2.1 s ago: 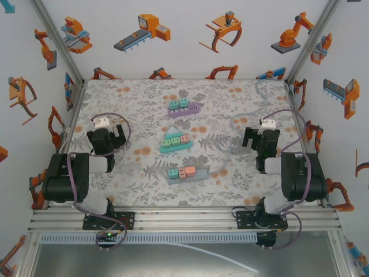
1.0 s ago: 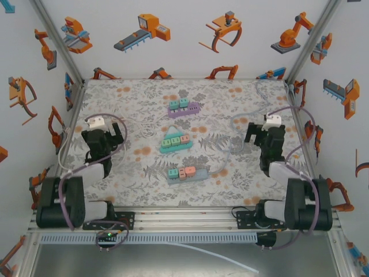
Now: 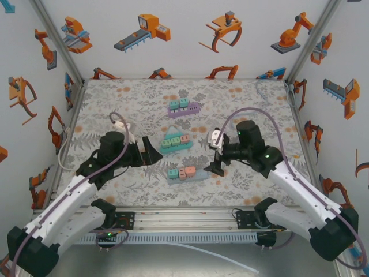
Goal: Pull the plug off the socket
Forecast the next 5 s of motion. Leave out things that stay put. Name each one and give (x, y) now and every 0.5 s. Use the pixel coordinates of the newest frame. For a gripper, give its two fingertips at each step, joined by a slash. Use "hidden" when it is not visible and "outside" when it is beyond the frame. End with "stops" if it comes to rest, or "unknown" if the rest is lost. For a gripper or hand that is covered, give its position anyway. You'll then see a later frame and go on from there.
light blue power strip: (187, 176) (187, 176) (188, 176) (188, 176) (188, 176) (189, 176) (190, 175) (192, 175) stops
dusty pink narrow plug: (182, 174) (182, 174) (182, 174) (182, 174) (182, 174) (183, 173) (185, 172) (187, 171) (189, 172) stops
robot's left gripper: (142, 147)/(157, 146) (162, 160)/(176, 170) (168, 165)/(175, 184) (177, 167)/(182, 182) (179, 171)/(182, 180) (180, 171)/(182, 180) (182, 170)/(184, 179) (184, 169)/(187, 177) stops
robot's right gripper: (200, 164)/(203, 142) (188, 176)/(188, 158) (184, 177)/(184, 167) (183, 174)/(182, 167) (182, 175)/(181, 168) (181, 174)/(181, 167) (182, 171)/(183, 165) (185, 169)/(185, 163) stops

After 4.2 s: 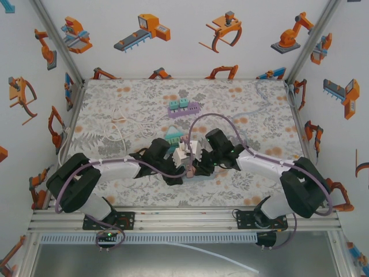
robot's left gripper: (184, 169)/(187, 177) (184, 169)/(188, 177) (185, 169)/(189, 176) (186, 169)/(190, 176) (188, 169)/(191, 176) (187, 168)/(191, 176) (166, 163)/(178, 177) (164, 162)/(176, 173) (173, 166)/(180, 172) stops

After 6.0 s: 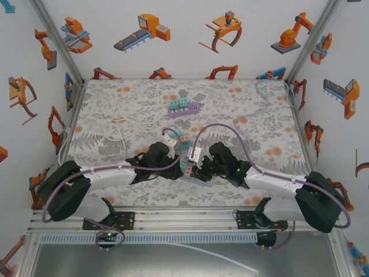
salmon cube plug: (197, 173) (198, 151) hidden (206, 146) (209, 148) (210, 149) hidden hidden hidden hidden hidden
robot's left gripper: (176, 164)/(183, 167) (176, 164)/(183, 167) (164, 169)/(174, 174) (149, 163)/(164, 171) (145, 164)/(162, 171) (144, 160)/(161, 166) (149, 160)/(164, 163) (152, 161)/(167, 162) (156, 160)/(169, 160) (164, 161)/(173, 160) (164, 168)/(173, 168)
robot's right gripper: (186, 171)/(188, 165) (191, 148)/(194, 143) (210, 128)/(216, 129) (204, 135)/(208, 136) (208, 137)/(216, 139) (207, 128)/(217, 127) (169, 157)/(174, 148) (171, 165)/(175, 157) (169, 165)/(172, 160) stops

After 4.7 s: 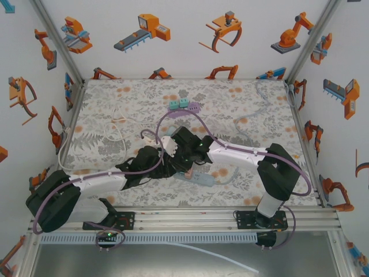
robot's left gripper: (164, 163)/(174, 163) (163, 167)/(172, 167) (168, 166)/(174, 165) (167, 167)/(173, 166) (167, 166)/(173, 165) (169, 165)/(175, 164) (165, 167)/(172, 166) (166, 167)/(173, 166) (169, 167)/(176, 166) (169, 168)/(175, 167) (170, 170)/(176, 168)
robot's right gripper: (169, 166)/(172, 160) (168, 166)/(170, 161) (168, 165)/(171, 160) (168, 164)/(171, 159) (170, 163)/(173, 158) (170, 162)/(175, 154) (170, 168)/(174, 161) (170, 166)/(173, 161) (170, 167)/(173, 162) (170, 166)/(173, 161) (167, 157)/(170, 152)

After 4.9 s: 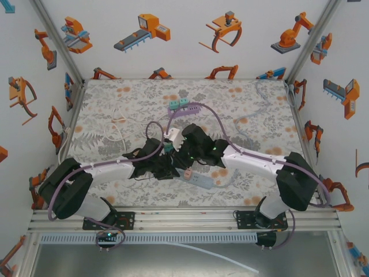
robot's left gripper: (170, 170)/(176, 168) (165, 168)/(172, 166) (157, 164)/(171, 162) (157, 161)/(172, 161) (157, 161)/(173, 161) (167, 159)/(179, 166) (159, 150)/(174, 155) (160, 152)/(176, 153) (163, 154)/(177, 154) (168, 161)/(179, 160) (169, 167)/(178, 165)
robot's right gripper: (168, 159)/(171, 154) (187, 124)/(192, 121) (214, 127)/(218, 129) (210, 132)/(215, 135) (217, 132)/(224, 135) (207, 127)/(214, 125) (186, 171)/(191, 158) (179, 177)/(184, 163) (178, 174)/(181, 166) (176, 175)/(179, 167) (175, 175)/(178, 167)

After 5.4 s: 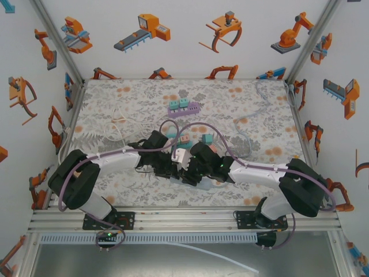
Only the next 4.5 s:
dusty pink narrow plug: hidden hidden hidden hidden hidden (179, 163) (189, 158) (206, 148) (221, 141) (221, 140)
robot's left gripper: (172, 169)/(180, 169) (172, 172)/(180, 172) (172, 173)/(180, 173) (173, 173)/(181, 173) (173, 173)/(181, 173) (173, 173)/(181, 173) (172, 172)/(181, 171) (162, 167)/(173, 168) (156, 159)/(167, 165) (134, 154)/(152, 154)
robot's right gripper: (176, 176)/(179, 168) (176, 177)/(179, 169) (177, 177)/(179, 169) (177, 178)/(179, 170) (176, 178)/(178, 170) (171, 174)/(174, 165) (194, 132)/(201, 130) (217, 124)/(224, 128) (223, 130)/(229, 135) (221, 129)/(231, 136)

